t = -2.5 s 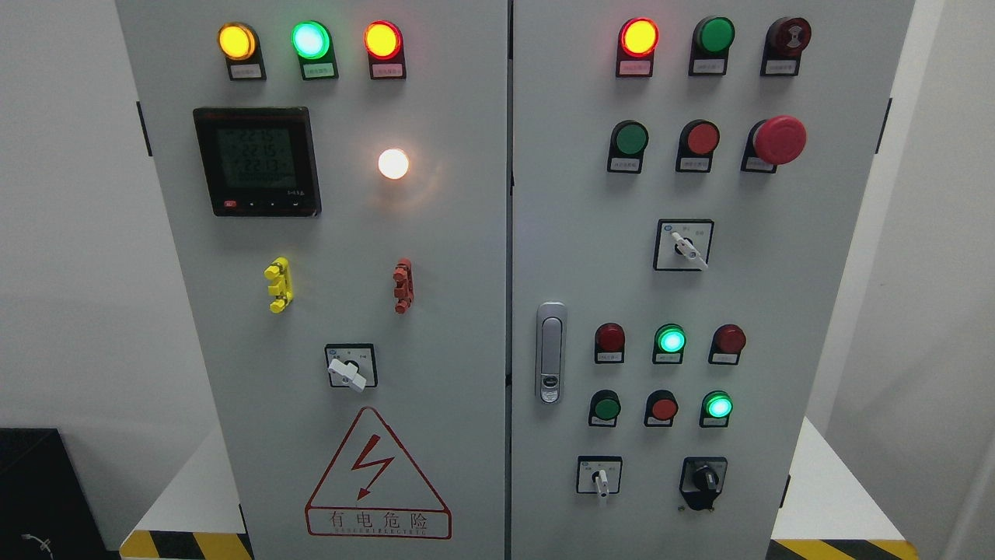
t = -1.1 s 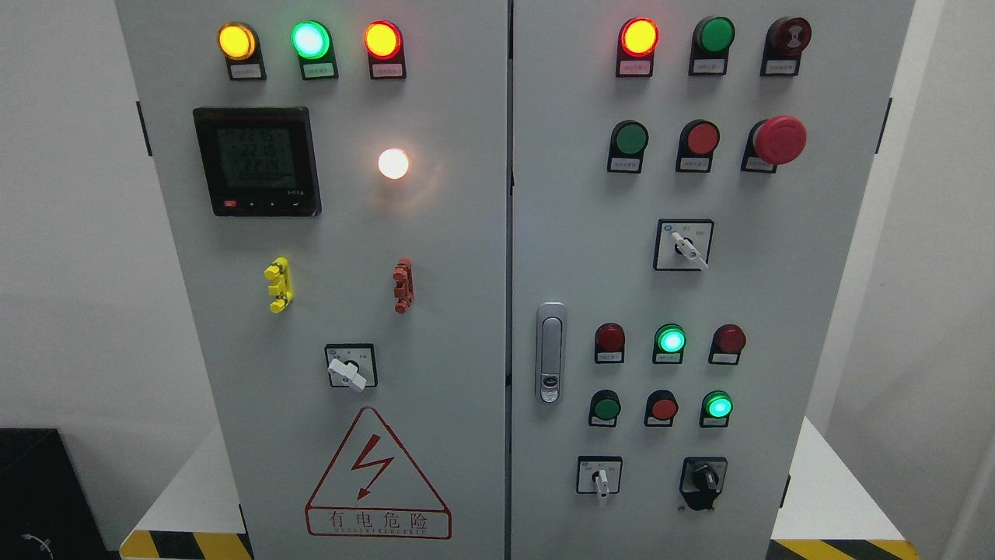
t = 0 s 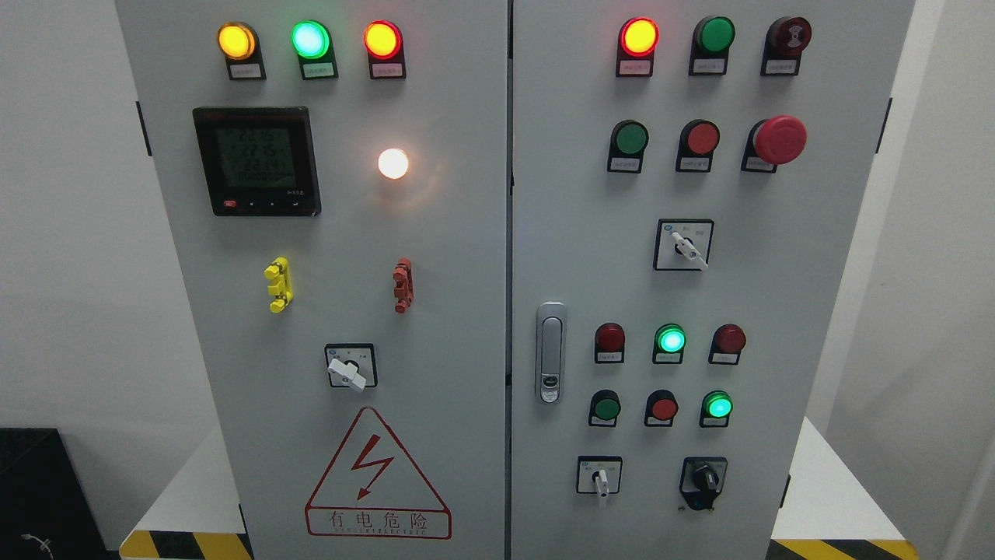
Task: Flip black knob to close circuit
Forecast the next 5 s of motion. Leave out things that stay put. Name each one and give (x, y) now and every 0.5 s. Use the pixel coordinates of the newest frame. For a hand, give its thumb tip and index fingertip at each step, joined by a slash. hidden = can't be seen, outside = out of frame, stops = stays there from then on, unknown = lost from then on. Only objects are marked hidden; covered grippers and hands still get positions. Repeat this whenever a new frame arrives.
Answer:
right robot hand: outside outside outside outside outside (682, 545)/(734, 554) (686, 529)/(737, 549) (690, 514)/(745, 545) (693, 507)/(749, 538) (694, 501)/(750, 532) (693, 498)/(749, 529)

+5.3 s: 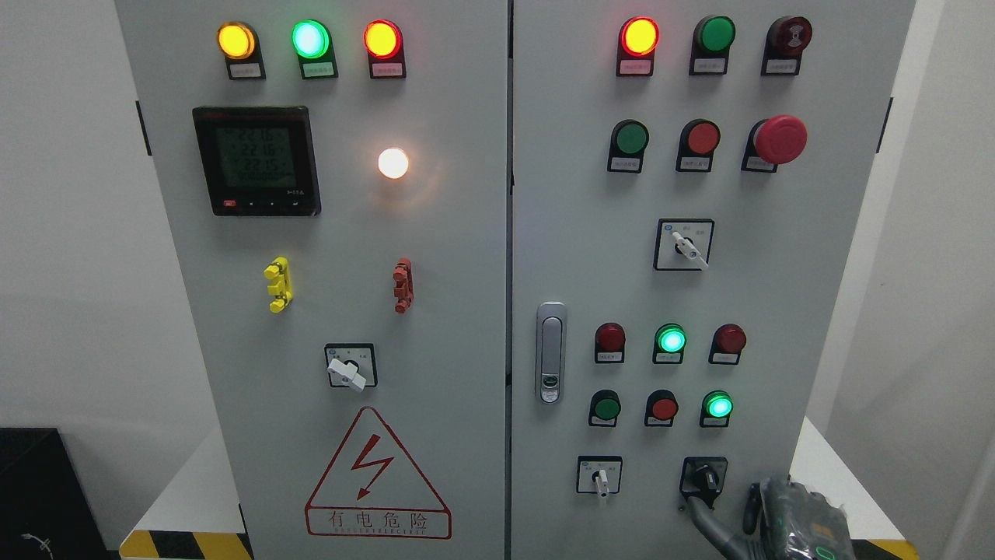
right robot hand: (693, 499)/(749, 529) (696, 499)/(754, 527) (700, 498)/(759, 527) (701, 498)/(762, 527) (701, 498)/(762, 527) (703, 498)/(764, 527) (705, 498)/(766, 525) stops

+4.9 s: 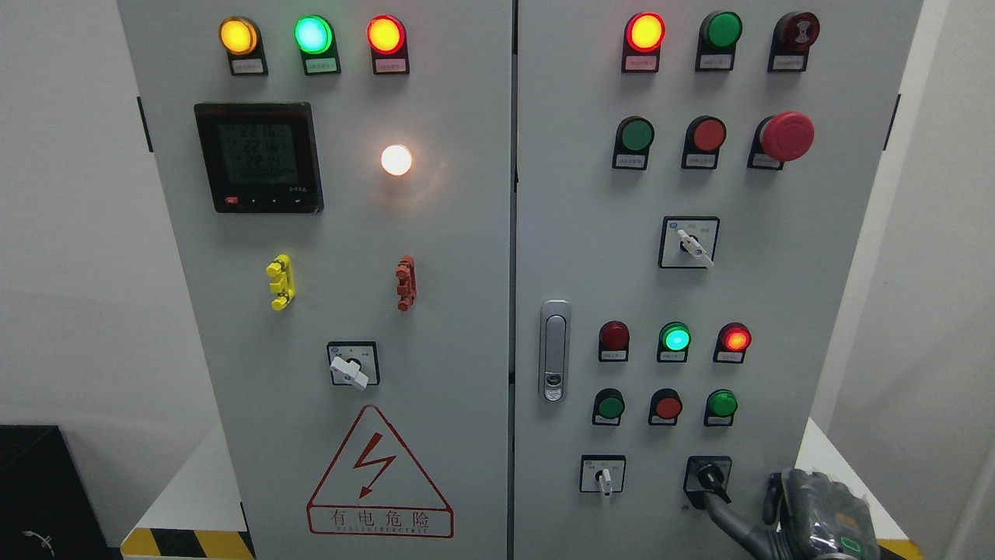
right robot hand: (711, 498)/(770, 520) (708, 497)/(766, 520) (703, 497)/(760, 521) (693, 501)/(750, 526) (687, 515)/(741, 537) (684, 531)/(733, 548) (677, 551)/(713, 552) (678, 558)/(695, 540) outside outside outside

